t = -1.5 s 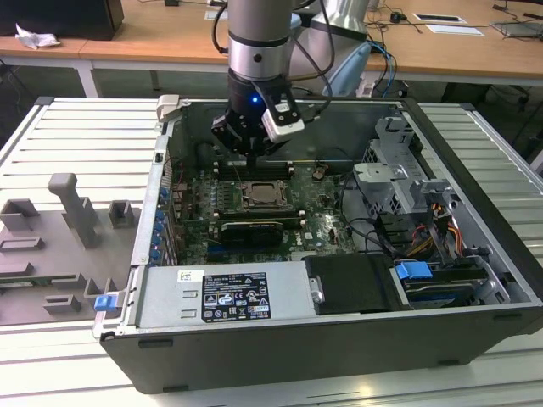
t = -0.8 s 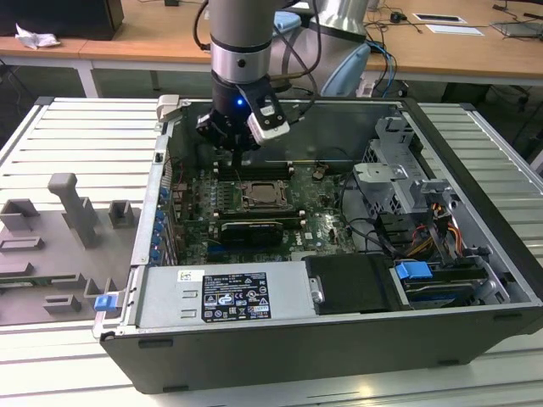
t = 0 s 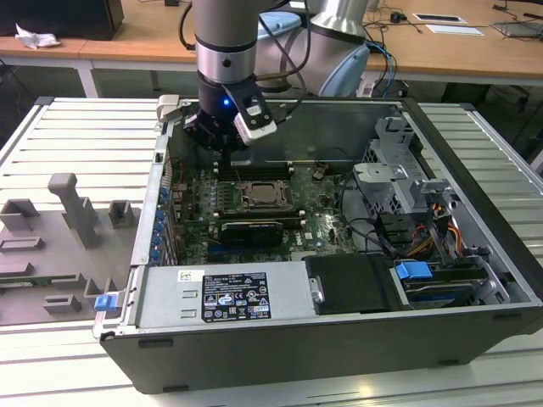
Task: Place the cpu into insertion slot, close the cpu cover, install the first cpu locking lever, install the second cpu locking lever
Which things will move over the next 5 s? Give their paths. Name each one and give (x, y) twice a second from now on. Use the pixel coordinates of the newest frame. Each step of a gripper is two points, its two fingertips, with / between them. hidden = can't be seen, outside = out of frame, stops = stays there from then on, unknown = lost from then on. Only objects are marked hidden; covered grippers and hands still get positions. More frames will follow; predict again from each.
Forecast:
first metal cpu locking lever: (238, 174) (238, 174) (238, 174) (238, 174) (239, 173) (245, 172) (252, 173) (259, 175) stops
gripper: (225, 168)/(225, 168) (222, 167)/(222, 167) (223, 164)/(222, 164) (225, 165)/(225, 165) (232, 165)/(231, 165) (241, 165)/(241, 165) (248, 165)/(248, 165) (253, 165)/(253, 165) (257, 165)/(256, 165) stops

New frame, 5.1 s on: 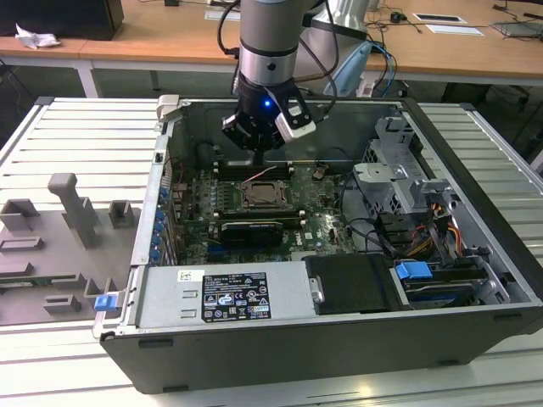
gripper: (258, 167)/(258, 167) (259, 167)/(258, 167) (259, 170)/(259, 170) (260, 171)/(260, 171) (261, 172)/(261, 172) (263, 174)/(262, 174) (265, 175)/(264, 175) (268, 177)/(268, 177) stops

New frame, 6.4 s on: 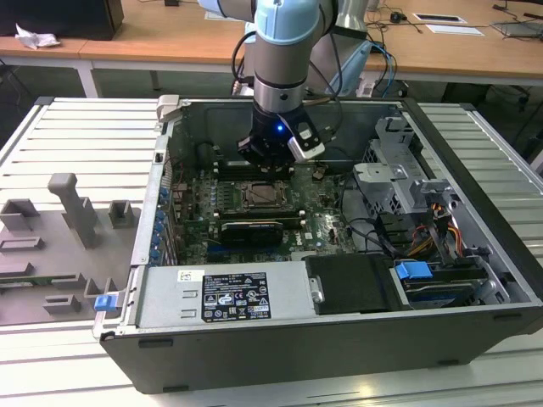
gripper: (270, 181)/(270, 181) (271, 178)/(270, 178) (271, 178)/(271, 178) (271, 179)/(271, 179) (271, 180)/(271, 180) (272, 182)/(271, 182) (272, 184)/(271, 184) (273, 175)/(272, 175) (273, 171)/(273, 171) (274, 185)/(274, 185) (275, 194)/(275, 194)

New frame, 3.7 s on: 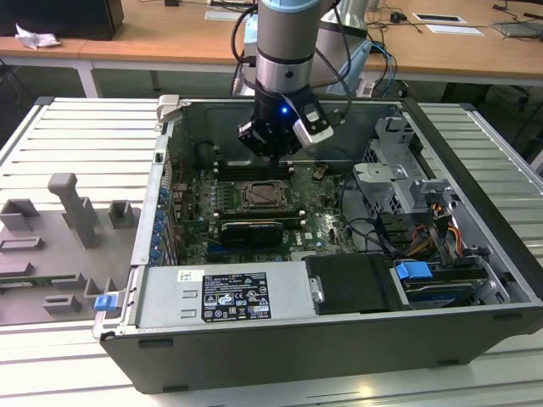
gripper: (273, 172)/(273, 172) (274, 176)/(273, 176) (275, 189)/(274, 189) (275, 198)/(275, 198) (266, 204)/(266, 204) (253, 206)/(253, 206) (253, 208)/(253, 208) (252, 208)/(252, 208) (247, 208)/(247, 208) (246, 209)/(245, 209) (244, 211)/(243, 211)

